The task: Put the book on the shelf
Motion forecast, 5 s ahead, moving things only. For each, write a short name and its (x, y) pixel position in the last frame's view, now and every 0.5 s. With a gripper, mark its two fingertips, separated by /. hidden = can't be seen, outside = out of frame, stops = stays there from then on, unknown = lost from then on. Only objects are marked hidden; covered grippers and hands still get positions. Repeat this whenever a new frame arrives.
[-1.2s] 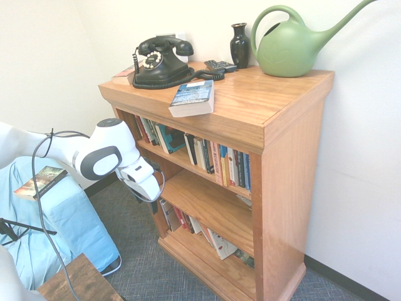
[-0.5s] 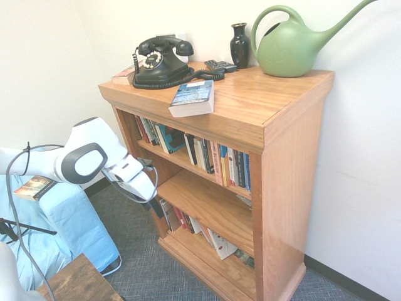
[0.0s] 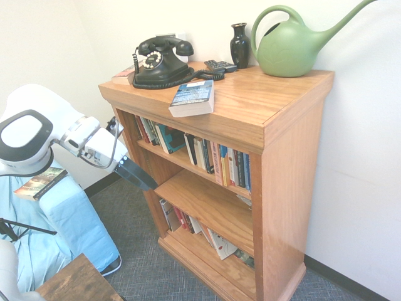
blue paperback book: (192, 98) (192, 98) (192, 98) (192, 98) (192, 98) (193, 98) (195, 96) (184, 97) (142, 114) (122, 158) (139, 172)
robot gripper: (157, 186)/(147, 189) (182, 129)/(176, 149) (181, 100)/(177, 127) (190, 92)/(185, 119) (198, 89)/(193, 116) (200, 93)/(195, 115) (201, 99)/(197, 113) (189, 105)/(185, 115) (145, 130)/(140, 137) (116, 171)/(111, 174) (131, 175)/(126, 178)

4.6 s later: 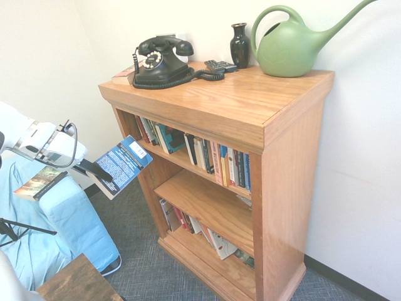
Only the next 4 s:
blue paperback book: (120, 167) (143, 174) (151, 165) (159, 155) (167, 146) (174, 142) (175, 145) (176, 148) (177, 150)
robot gripper: (112, 179)/(107, 182) (136, 174)/(130, 177) (144, 165)/(139, 168) (153, 155)/(148, 158) (161, 145)/(157, 149) (172, 140)/(168, 144) (168, 142)/(160, 146) (163, 144)/(152, 149) (161, 145)/(147, 150)

